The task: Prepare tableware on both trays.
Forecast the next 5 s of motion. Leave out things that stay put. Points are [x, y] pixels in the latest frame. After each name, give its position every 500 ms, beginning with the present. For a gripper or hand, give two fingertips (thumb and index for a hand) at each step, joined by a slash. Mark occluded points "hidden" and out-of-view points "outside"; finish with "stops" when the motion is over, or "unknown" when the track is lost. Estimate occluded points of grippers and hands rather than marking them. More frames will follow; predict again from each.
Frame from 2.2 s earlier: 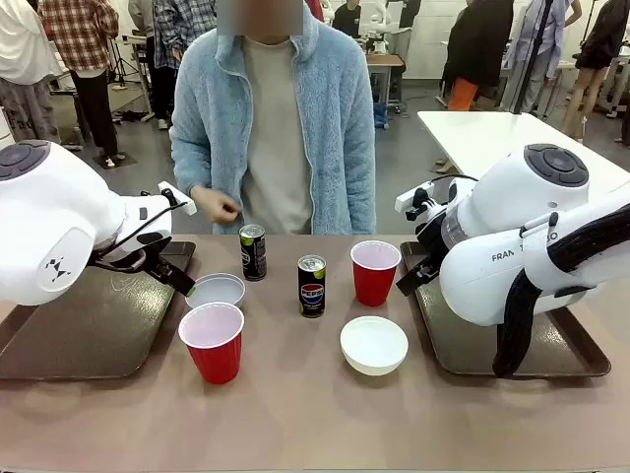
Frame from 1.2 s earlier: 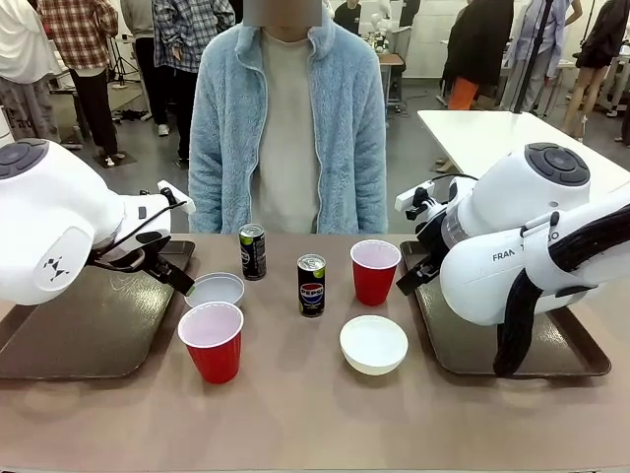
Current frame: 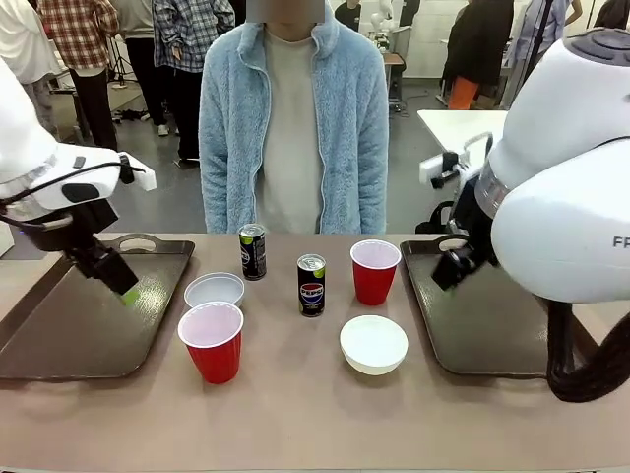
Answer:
black soda can: [253, 252] [253, 252] [253, 252] [253, 252] [253, 252] [253, 252] [253, 252] [253, 252] [261, 222] [279, 164] [237, 165]
hand on the left: outside outside outside outside outside outside [229, 210]/[219, 219] [259, 232]/[244, 241] [275, 211]/[264, 226] [291, 147]/[291, 171] [248, 148]/[245, 168]
robot's left gripper: [132, 300]/[98, 274] [123, 309]/[87, 284] [120, 296]/[85, 291] [52, 221]/[22, 244] [2, 220]/outside outside stops
robot's right gripper: [489, 260]/[445, 286] [514, 297]/[467, 322] [518, 293]/[474, 295] [589, 293]/[558, 264] [621, 301]/[595, 266] [614, 301]/[589, 266] [616, 303]/[590, 268] [617, 303]/[590, 268] [600, 303]/[567, 273] [527, 312]/[468, 302] [446, 312]/[391, 306]

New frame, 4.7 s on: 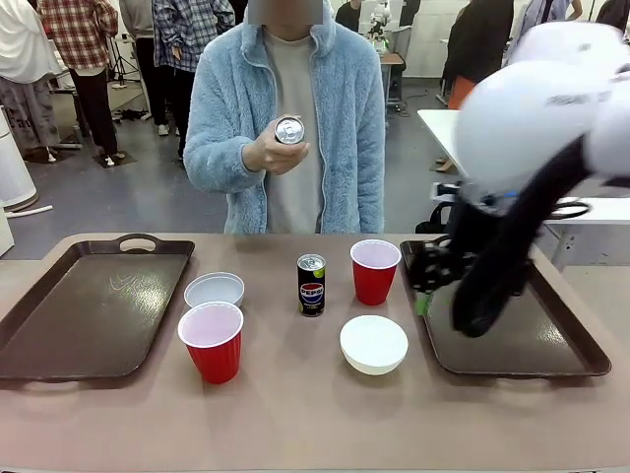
black soda can: [287, 139] [203, 182] [118, 225] [85, 247] [85, 254] stops
red plastic cup: [375, 272] [375, 272] [375, 272] [375, 272] [375, 272] [375, 272] [375, 272] [375, 272] [375, 272] [374, 272] [392, 259]
white bowl: [374, 345] [374, 345] [374, 345] [374, 345] [374, 345] [372, 343] [369, 339] [370, 323] [446, 280] [504, 258] [514, 266]
hand on the left: [299, 118]/[305, 146] [214, 168]/[204, 182] [129, 218]/[103, 219] [104, 236]/[77, 231] [120, 231]/[102, 227] outside outside outside outside outside outside
hand on the right: outside outside outside outside outside outside outside outside [352, 200]/[355, 211] [356, 243]/[389, 260] [371, 245]/[417, 261]
robot's right gripper: [485, 316]/[425, 311] [443, 311]/[389, 304] [444, 316]/[390, 310] [437, 345]/[386, 340] [418, 347]/[382, 344] [407, 348]/[390, 347] [397, 346]/[395, 346] [403, 329]/[401, 329] [468, 282]/[466, 282] [549, 254]/[547, 254] [547, 262]/[545, 262]

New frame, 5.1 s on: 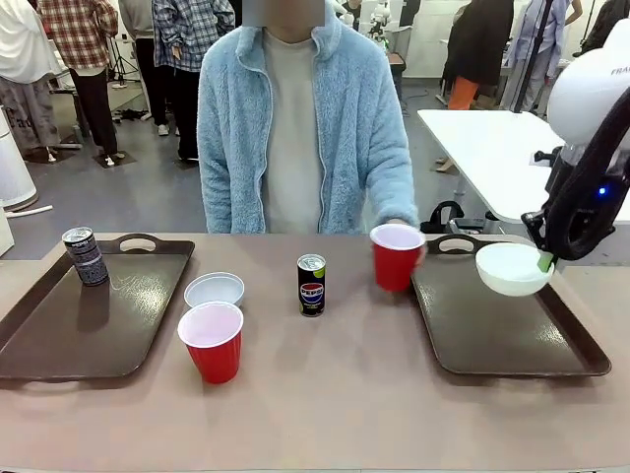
red plastic cup: [397, 256] [479, 264] stops
white bowl: [514, 269] [531, 302] [559, 315] [535, 317] [511, 320] [494, 322] stops
hand on the left: outside outside outside outside outside outside outside outside outside [228, 235]/[188, 261] [235, 276]/[188, 306]
hand on the right: [375, 242]/[421, 258] [452, 257]/[495, 251] [448, 240]/[495, 232] outside outside outside outside outside outside outside outside
robot's left gripper: outside outside outside outside outside outside outside outside outside outside [32, 222]/outside
robot's right gripper: [549, 271]/[546, 271] [564, 300]/[561, 300] [598, 312]/[595, 312] [554, 308]/[551, 307] [525, 314]/[522, 314] [546, 313]/[499, 305] [551, 289]/[513, 285] [590, 266]/[530, 264] [592, 264]/[531, 261] [592, 264]/[532, 261] [611, 249]/[555, 233]

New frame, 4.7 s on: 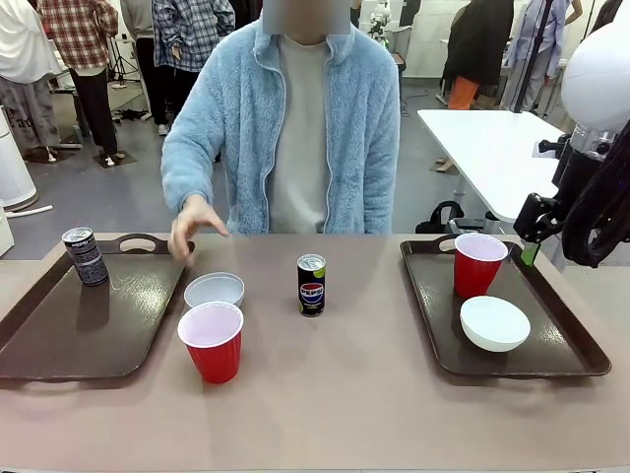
red plastic cup: [212, 342] [217, 344] [214, 338] [254, 194] [278, 130] [203, 181] [65, 290] [60, 293] stops
hand on the left: [228, 235]/[188, 261] [240, 303]/[188, 336] [238, 312]/[185, 347] [279, 199]/[251, 225] [302, 140]/[289, 159] [227, 182]/[209, 188] [91, 279]/[59, 266] [138, 254]/[119, 245] [216, 203]/[207, 210] outside outside
robot's left gripper: outside [56, 231]/[13, 244] [84, 269]/[37, 261] [93, 281]/[48, 274] outside outside [53, 300]/[15, 293] [134, 294]/[94, 280] [180, 274]/[138, 264] [183, 271]/[140, 264] [200, 289]/[158, 285]
robot's right gripper: [592, 264]/[532, 260] outside/[596, 200] outside outside outside stops

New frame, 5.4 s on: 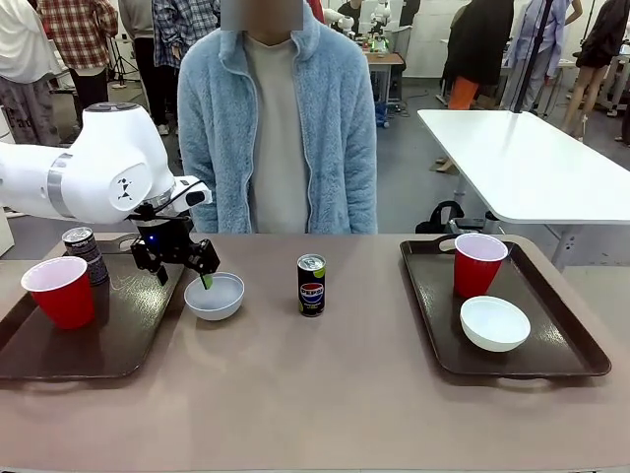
black soda can: [311, 286] [311, 286] [311, 286] [311, 286] [359, 252] [415, 244] [426, 249] stops
pale grey-blue bowl: [215, 297] [215, 297] [220, 298] [225, 286] [189, 271] [121, 270] [96, 271] [94, 273] [89, 293] [86, 300] [87, 301]
hand on the right: outside [345, 225]/[349, 235] [317, 241]/[345, 256] [300, 273]/[311, 290] [344, 243]/[361, 255] [399, 238]/[425, 246] [408, 245]/[443, 249] outside outside outside outside
robot's left gripper: [207, 289]/[168, 285] [208, 296]/[182, 294] [199, 297]/[193, 297] [200, 284]/[198, 284] [167, 262]/[165, 262] [89, 268]/[87, 268] [61, 268]/[59, 268] [63, 269]/[61, 269] [59, 291]/[57, 291] [56, 297]/[54, 297] [56, 297]/[54, 297]

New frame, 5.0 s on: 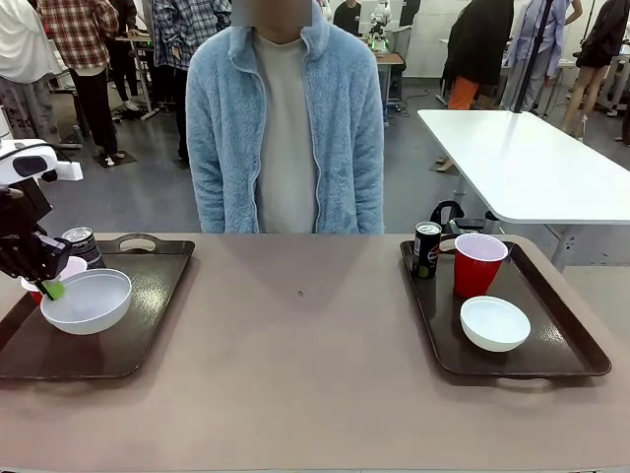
pale grey-blue bowl: [87, 301] [85, 310] [87, 305] [90, 305] [93, 312] [98, 322] [92, 328] stops
robot's left gripper: [56, 297]/[54, 297] [55, 305]/[53, 305] [57, 300]/[55, 300] [62, 302]/[60, 302] [66, 310]/[64, 310] [75, 318]/[64, 317] [87, 320]/[52, 316] [83, 323]/[35, 317] [69, 305]/[13, 297] [70, 278]/[12, 272] [70, 283]/[13, 277]

